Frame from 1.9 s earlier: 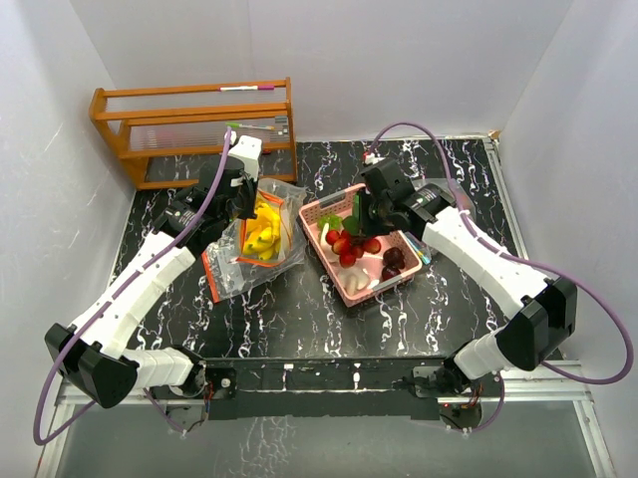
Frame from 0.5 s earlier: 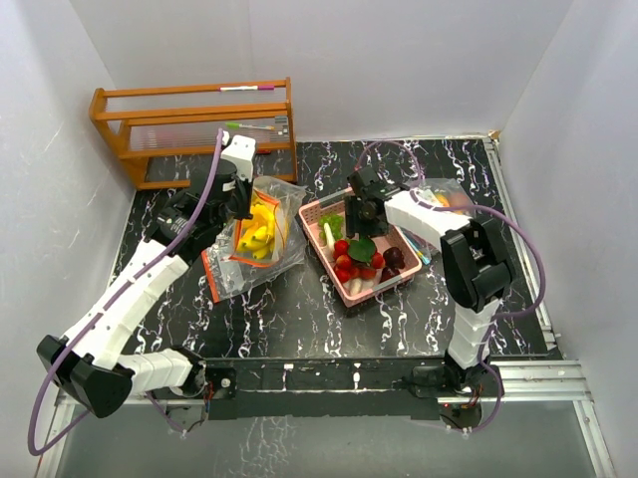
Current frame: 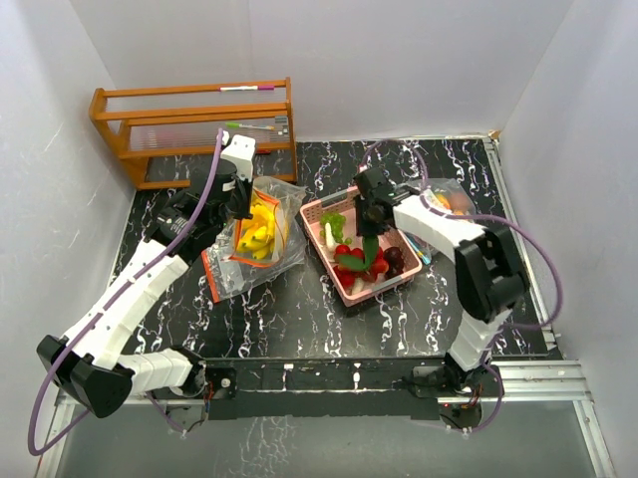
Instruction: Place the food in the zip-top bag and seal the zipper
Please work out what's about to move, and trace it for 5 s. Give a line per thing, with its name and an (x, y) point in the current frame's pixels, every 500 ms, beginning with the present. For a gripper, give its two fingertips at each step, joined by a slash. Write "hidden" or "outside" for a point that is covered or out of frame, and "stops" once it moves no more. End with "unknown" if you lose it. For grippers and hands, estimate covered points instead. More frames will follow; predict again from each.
yellow banana bunch: (257, 231) (258, 231) (275, 230) (277, 230) (279, 229) (279, 235) stops
long green chili pepper: (368, 225) (369, 197) (367, 217) (348, 229) (328, 242) (315, 237) (301, 233) (296, 239) (289, 247) (280, 248) (276, 249)
robot's left gripper: (246, 193)/(247, 193) (247, 193)/(248, 194) (263, 195)/(264, 196) (271, 195)/(273, 195) (273, 193)/(274, 194) (274, 199)/(275, 200) (276, 200)/(278, 201) (276, 204)/(277, 205) stops
robot's right gripper: (359, 234)/(365, 233) (358, 199)/(364, 199) (351, 223)/(356, 222) (326, 260)/(330, 258) (317, 255)/(322, 254) (303, 250)/(309, 250) (290, 239)/(296, 239) (278, 229)/(293, 230) (275, 227)/(299, 225) (294, 251)/(315, 244) (285, 290)/(306, 286)

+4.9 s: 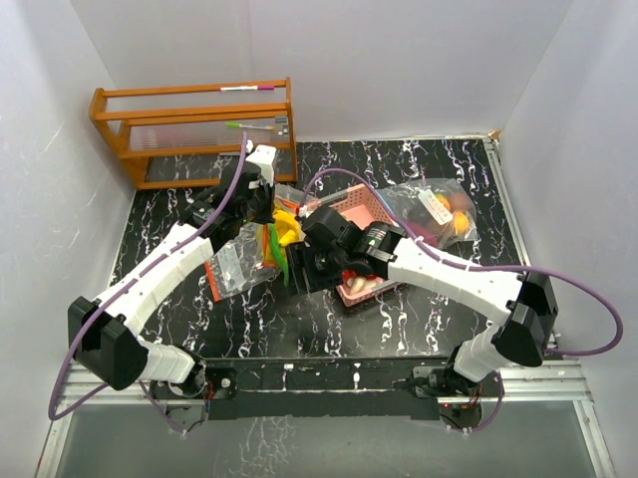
clear zip-top bag with orange zipper: (271, 232) (271, 232) (271, 232) (271, 234) (272, 234) (274, 232) (276, 229) (275, 233) (274, 240) (273, 247) (274, 247)
yellow banana bunch: (281, 235) (280, 235) (279, 235) (276, 239) (277, 239) (280, 238) (283, 237) (282, 239) (281, 244) (281, 248) (281, 249)
long green chili pepper: (276, 249) (276, 249) (275, 249) (281, 238) (287, 230) (292, 224) (297, 218) (291, 220) (288, 230) (285, 241) (282, 246)
robot's left gripper: (272, 206)/(273, 206) (272, 206)/(273, 206) (272, 206)/(273, 206) (271, 211)/(272, 211) (269, 210)/(270, 210) (274, 208)/(276, 208) (281, 215)/(282, 215) (282, 218)/(283, 218) (279, 220)/(280, 220) stops
robot's right gripper: (288, 295)/(309, 290) (274, 272)/(295, 270) (274, 273)/(288, 272) (288, 265)/(291, 264) (301, 258)/(305, 258) (299, 254)/(303, 255) (302, 235)/(305, 236) (281, 233)/(292, 237) (274, 238)/(301, 242) (286, 251)/(297, 251) (280, 256)/(286, 255)

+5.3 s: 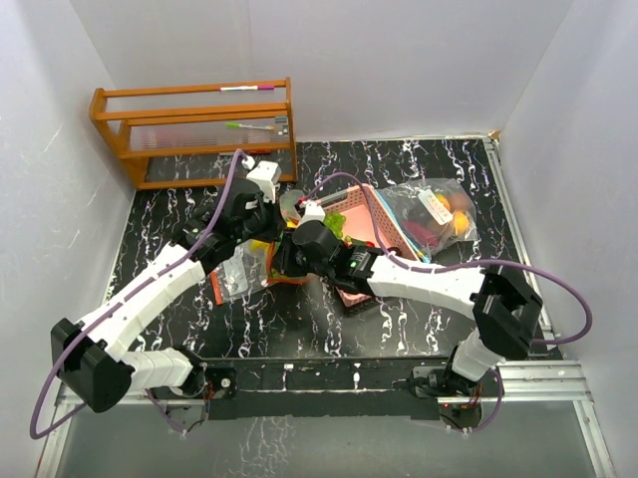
clear zip-top bag with orange zipper: (274, 246) (276, 245) (277, 246) (273, 242) (267, 241) (267, 242) (268, 241) (266, 241) stops
yellow banana bunch: (280, 249) (285, 250) (288, 250) (280, 244) (268, 244) (269, 245) (274, 245) (270, 244) (266, 243) stops
long green chili pepper: (280, 249) (285, 247) (282, 250) (273, 240) (262, 240) (263, 242) (267, 241) (263, 240) (259, 239) (256, 239) (254, 242)
red fruit cluster with leaves: (359, 257) (359, 257) (357, 259) (357, 259) (358, 257) (360, 243) (357, 220) (361, 231) (366, 241) (368, 247) (368, 249)
robot's left gripper: (285, 224)/(287, 224) (289, 224)/(290, 224) (283, 227)/(284, 227) (264, 209)/(266, 209) (258, 210)/(260, 210) (259, 210)/(260, 210) (260, 211)/(262, 211) (260, 210)/(261, 210) (254, 208)/(255, 208) (250, 208)/(251, 208) (247, 210)/(249, 210)
robot's right gripper: (270, 261)/(274, 261) (276, 258)/(281, 257) (302, 242)/(321, 240) (347, 238)/(384, 240) (356, 257)/(362, 257) (364, 224)/(369, 224) (361, 213)/(366, 213) (343, 212)/(379, 211) (319, 229)/(347, 227) (317, 241)/(333, 241) (322, 243)/(328, 243)

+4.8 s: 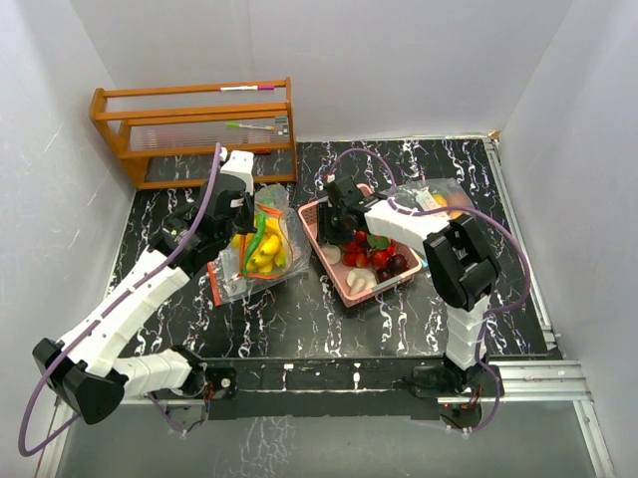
yellow banana bunch: (262, 246) (261, 246) (267, 246) (272, 245) (276, 246) (279, 247) stops
long green chili pepper: (254, 242) (253, 242) (262, 241) (270, 240) (274, 240) (272, 241) (274, 242) (274, 244) (272, 245) stops
white oyster mushroom: (330, 250) (334, 243) (316, 253) (297, 263) (286, 262) (284, 243) (286, 240) (287, 239) (286, 241) stops
robot's left gripper: (248, 210)/(250, 210) (247, 210)/(248, 210) (259, 213)/(260, 214) (268, 212)/(269, 212) (271, 211)/(272, 211) (270, 213)/(272, 214) stops
robot's right gripper: (318, 243)/(330, 243) (326, 234)/(331, 234) (326, 204)/(332, 203) (294, 250)/(298, 247) (274, 263)/(278, 260) (276, 229)/(281, 228) (265, 228)/(299, 221) (270, 227)/(305, 218) (312, 219)/(350, 214) (344, 258)/(378, 255) (346, 281)/(371, 278)

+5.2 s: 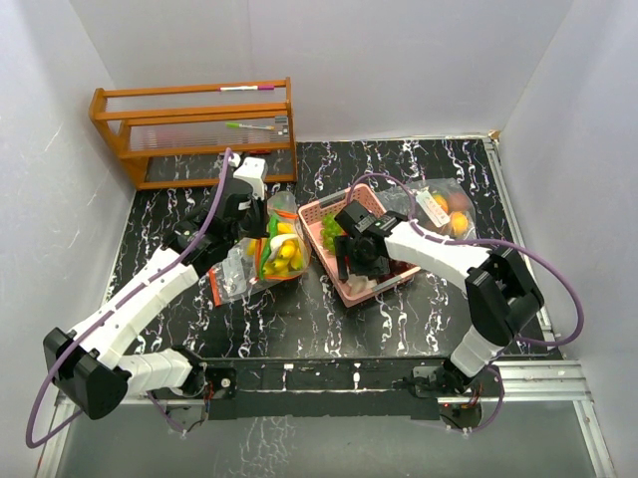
red fruit cluster with leaves: hidden hidden (345, 234) (340, 219) (354, 238) (363, 251) (362, 251) (361, 248) (364, 246) (372, 245) (374, 244)
white oyster mushroom: (361, 282) (361, 284) (359, 271) (355, 255) (353, 268) (356, 282) (355, 283) (354, 282) (356, 279) (363, 273) (362, 273)
robot's right gripper: (344, 280)/(369, 277) (352, 287)/(367, 285) (349, 267)/(363, 266) (351, 250)/(365, 249) (350, 267)/(378, 262) (345, 264)/(375, 260) (337, 258)/(365, 251) (339, 281)/(362, 275) (331, 280)/(355, 276) (339, 274)/(364, 270) (347, 259)/(372, 258)

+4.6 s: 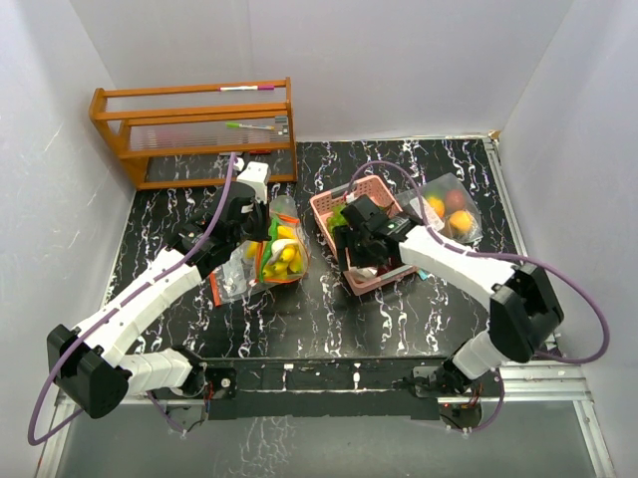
clear zip-top bag with orange zipper: (269, 248) (269, 248) (269, 248) (269, 248) (273, 245) (278, 240) stops
yellow banana bunch: (279, 254) (279, 254) (279, 254) (279, 253) (283, 249) (289, 245) stops
long green chili pepper: (268, 250) (268, 250) (268, 250) (268, 249) (273, 243) (281, 237) stops
white oyster mushroom: (282, 247) (282, 247) (282, 247) (282, 246) (287, 243) (293, 238) stops
white oyster mushroom: (364, 272) (361, 274) (361, 274) (359, 264) (340, 235) (313, 236) (298, 226) (297, 223) (301, 227) stops
robot's left gripper: (269, 220)/(270, 220) (269, 220)/(270, 220) (268, 220)/(270, 221) (268, 221)/(269, 221) (274, 213)/(276, 214) (283, 209)/(284, 209) (286, 211)/(287, 212) stops
robot's right gripper: (341, 267)/(366, 264) (348, 267)/(373, 265) (349, 280)/(363, 279) (347, 260)/(351, 259) (342, 239)/(345, 238) (310, 243)/(313, 242) (296, 231)/(299, 231) (281, 224)/(298, 226) (281, 218)/(307, 218) (298, 233)/(321, 233) (310, 250)/(330, 250)

